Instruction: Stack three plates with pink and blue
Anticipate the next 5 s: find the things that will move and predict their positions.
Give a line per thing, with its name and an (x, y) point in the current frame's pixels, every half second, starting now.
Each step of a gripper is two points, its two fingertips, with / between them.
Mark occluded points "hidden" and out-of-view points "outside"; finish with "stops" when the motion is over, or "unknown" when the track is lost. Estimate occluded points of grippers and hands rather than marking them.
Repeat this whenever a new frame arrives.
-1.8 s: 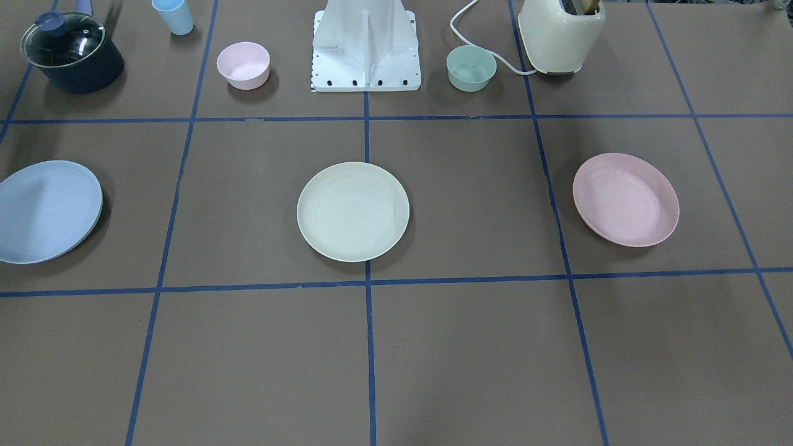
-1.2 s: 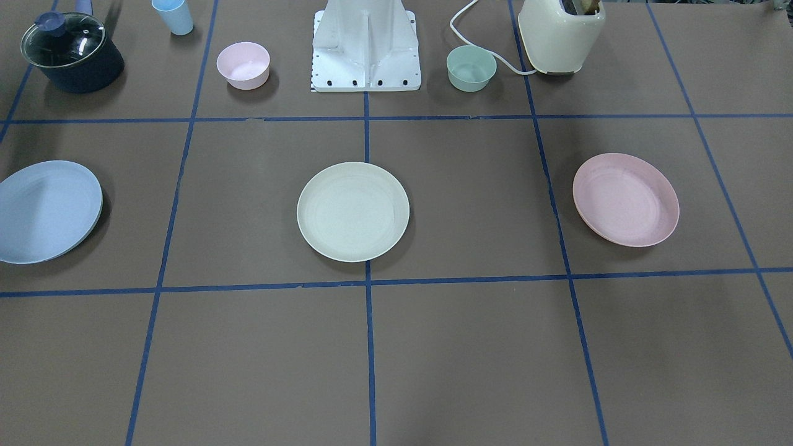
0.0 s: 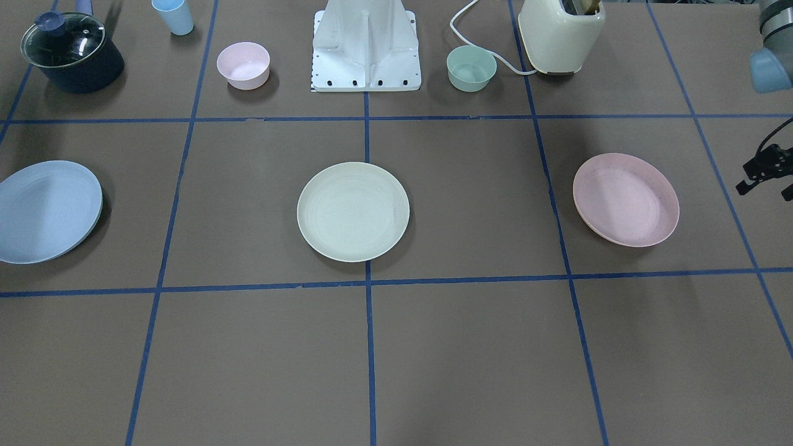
pink plate: (626, 199) (625, 199) (624, 199) (623, 199) (624, 193) (625, 186) (626, 180) (584, 182) (542, 184) (505, 187) (485, 192)
robot's left gripper: (782, 198)/(740, 192) (719, 193)/(685, 189) (686, 196)/(656, 192) (671, 198)/(656, 197) (670, 199)/(661, 198) (666, 192)/(665, 192) (676, 180)/(675, 180) (657, 181)/(656, 181) (597, 176)/(595, 176) (553, 178)/(551, 178) (532, 182)/(531, 182)

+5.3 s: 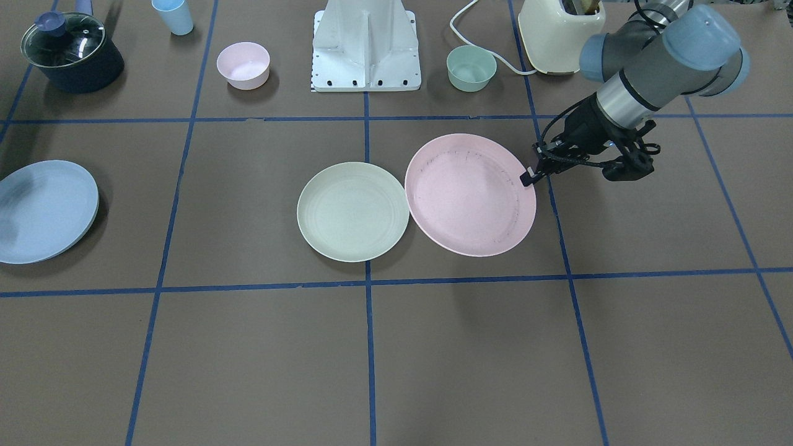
pink plate: (471, 195) (432, 197) (393, 199) (355, 202) (354, 205) stops
blue plate: (40, 212) (46, 202) (53, 193) (59, 183) (85, 191) (111, 198) (152, 203) (236, 203) (320, 203) (358, 205) (355, 207)
robot's left gripper: (525, 183)/(524, 183) (479, 184)/(478, 184) (436, 178)/(435, 178) (408, 184)/(406, 185) (406, 186)/(402, 187) (432, 181)/(404, 184) (483, 177)/(444, 177) (525, 182)/(484, 181) (532, 182)/(492, 181) (552, 182)/(511, 181) (571, 185)/(529, 183)
robot's right gripper: outside (6, 209)/(1, 210) (9, 199)/(6, 199) (3, 190)/(2, 191) (6, 187)/(5, 188) (17, 195)/(15, 195) (106, 206)/(104, 207) (226, 203)/(224, 203) (298, 195)/(296, 195) (307, 194)/(305, 194) (309, 194)/(298, 195)

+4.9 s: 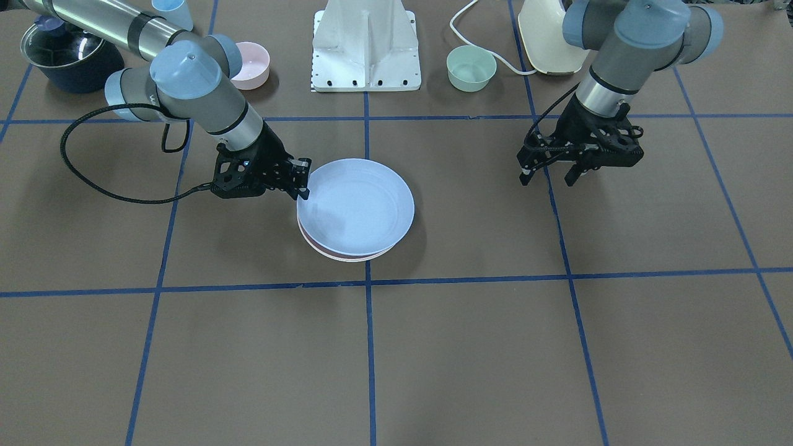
robot's left gripper: (565, 184)/(523, 182) (634, 192)/(589, 187) (769, 200)/(715, 191) outside outside outside outside outside outside stops
robot's right gripper: (306, 195)/(302, 195) (309, 192)/(276, 195) (238, 209)/(196, 210) (88, 217)/(34, 223) outside outside outside outside outside outside outside

